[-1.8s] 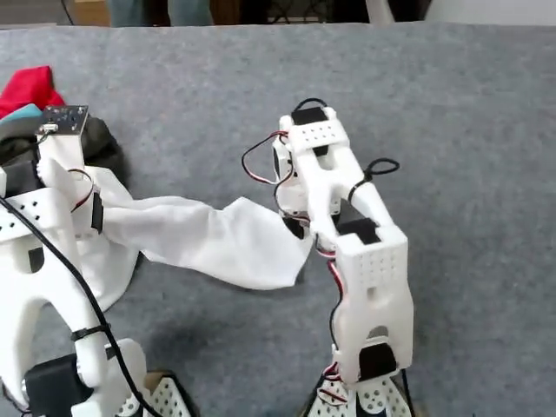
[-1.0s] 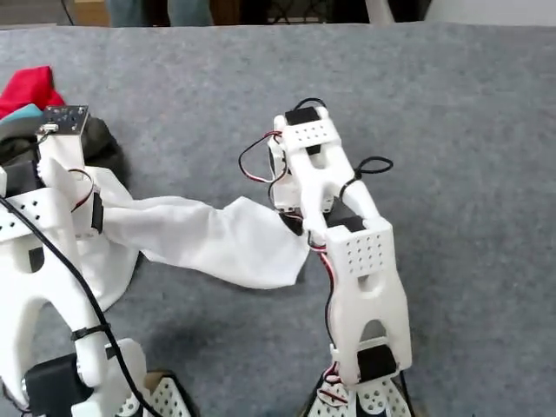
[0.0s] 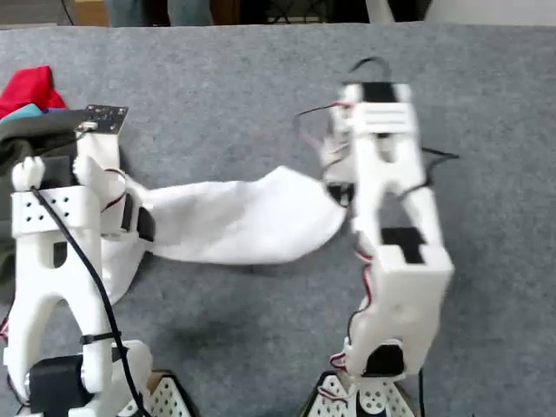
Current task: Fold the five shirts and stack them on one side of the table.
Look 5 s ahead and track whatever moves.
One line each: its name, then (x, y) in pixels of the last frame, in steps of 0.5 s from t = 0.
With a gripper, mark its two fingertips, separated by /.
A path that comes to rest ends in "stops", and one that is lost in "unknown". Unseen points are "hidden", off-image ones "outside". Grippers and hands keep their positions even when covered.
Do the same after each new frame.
white printed T-shirt: (198, 226) (258, 227) (283, 230) stops
left gripper: (152, 239)/(141, 238) (184, 238)/(153, 240) (219, 216)/(165, 222) (249, 190)/(192, 205) (265, 186)/(221, 203) (274, 184)/(236, 204) (263, 177)/(230, 195) (262, 170)/(233, 183) (258, 184)/(232, 197) (251, 189)/(235, 198) (249, 187)/(239, 191)
right gripper: (341, 204)/(349, 202) (439, 215)/(447, 215) (473, 234)/(481, 236) (462, 246)/(470, 249) (459, 246)/(467, 249) stops

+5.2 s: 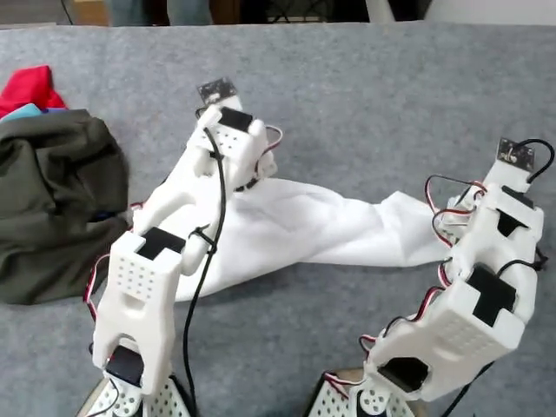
white printed T-shirt: (284, 231) (288, 149) (321, 76) (320, 219) (307, 187) (287, 145) (276, 145) (275, 166) (275, 181) (272, 184) (272, 186)
left gripper: (249, 186)/(241, 189) (222, 68)/(215, 71) (109, 16)/(96, 19) (86, 142)/(74, 147) (138, 108)/(127, 111) (151, 49)/(142, 51) (159, 63)/(151, 65) (162, 122)/(154, 124) (162, 175)/(153, 176) (155, 210)/(147, 210) (156, 222)/(147, 221)
right gripper: (457, 245)/(465, 248) (493, 91)/(504, 93) outside outside (452, 9)/(463, 7) (419, 5)/(429, 3) (401, 27)/(411, 26) (403, 71)/(412, 69) (400, 131)/(409, 128) (390, 205)/(398, 201) (387, 230)/(395, 226)

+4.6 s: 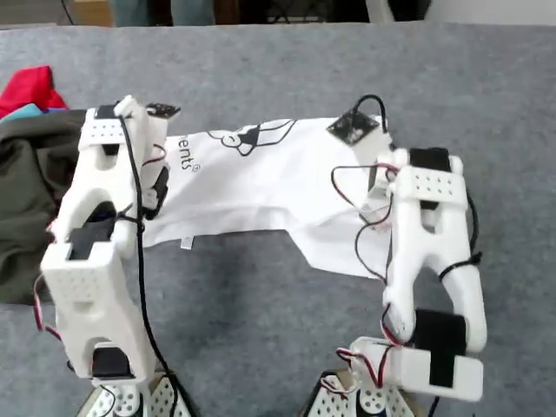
left gripper: (154, 217)/(146, 216) (156, 223)/(148, 222) (158, 229)/(149, 227) (161, 235)/(151, 233) (158, 213)/(149, 211) (155, 191)/(147, 189) (152, 169)/(144, 168) (152, 151)/(144, 151) (154, 154)/(146, 153) (156, 135)/(147, 136) (148, 142)/(140, 142)
right gripper: (387, 220)/(395, 215) (387, 233)/(395, 228) (386, 246)/(394, 242) (385, 259)/(394, 255) (374, 227)/(383, 224) (364, 196)/(373, 193) (354, 164)/(363, 162) (366, 143)/(375, 141) (362, 146)/(371, 144) (363, 151)/(372, 149) (382, 141)/(391, 139)

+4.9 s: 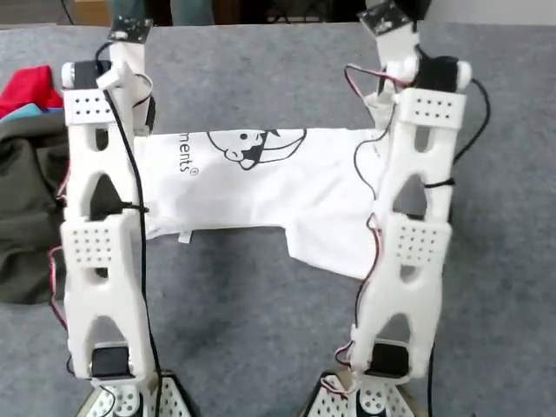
left gripper: (149, 136)/(141, 136) (144, 169)/(136, 169) (140, 203)/(131, 203) (151, 175)/(142, 174) (168, 152)/(158, 152) (168, 160)/(159, 161) (156, 200)/(146, 202) (146, 225)/(136, 228) (137, 249)/(126, 254) (131, 265)/(120, 270) (131, 266)/(120, 272)
right gripper: (381, 136)/(391, 134) (383, 163)/(393, 161) (385, 190)/(394, 189) (392, 192)/(401, 191) (399, 188)/(409, 188) (401, 200)/(411, 198) (390, 239)/(400, 235) (376, 244)/(385, 239) (362, 248)/(370, 243) (352, 239)/(360, 233) (338, 197)/(346, 191)

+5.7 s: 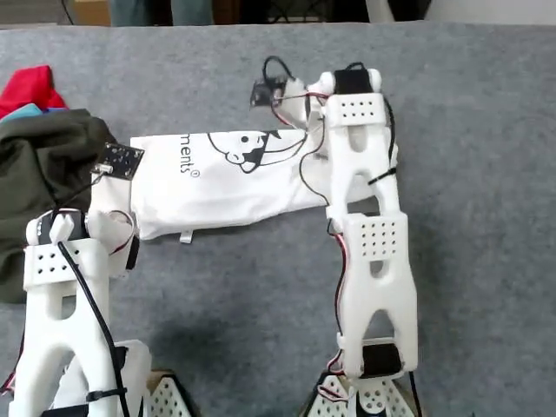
white printed T-shirt: (261, 176) (261, 176) (261, 176) (261, 176) (261, 176) (261, 176) (259, 176) (258, 176) (279, 173) (307, 171) (319, 167)
left gripper: (131, 269)/(122, 276) (140, 240)/(119, 252) (149, 211)/(116, 227) (156, 190)/(117, 209) (158, 183)/(122, 199) (159, 184)/(124, 198) (156, 183)/(134, 191) (162, 181)/(154, 183) (233, 170)/(224, 170) (308, 164)/(299, 164) (357, 158)/(348, 160)
right gripper: (322, 154)/(331, 149) (369, 169)/(378, 166) (415, 184)/(425, 184) (445, 193)/(454, 195) (449, 195)/(459, 196) (451, 183)/(460, 185) (475, 129)/(484, 132) (528, 94)/(539, 98) outside outside outside

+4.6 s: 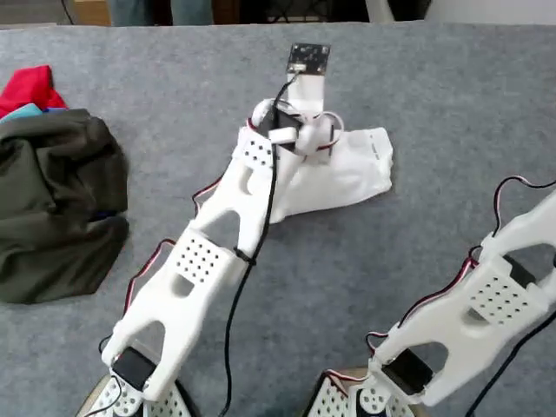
white printed T-shirt: (313, 170) (321, 166) (321, 164) (321, 164) (321, 164) (321, 164) (323, 163) (324, 162) stops
left gripper: (323, 162)/(314, 163) (366, 156)/(356, 159) (381, 157)/(348, 162) (246, 102)/(217, 107) (169, 149)/(159, 150) (185, 211)/(176, 213) (184, 211)/(175, 212) (183, 211)/(175, 212) (183, 211)/(175, 212) (192, 207)/(183, 208) (257, 174)/(248, 176)
right gripper: outside outside outside (464, 106)/(474, 108) (295, 144)/(304, 140) (295, 154)/(304, 149) (367, 170)/(377, 168) (384, 163)/(393, 161) (370, 172)/(380, 169) (396, 191)/(406, 190) (391, 189)/(400, 188)

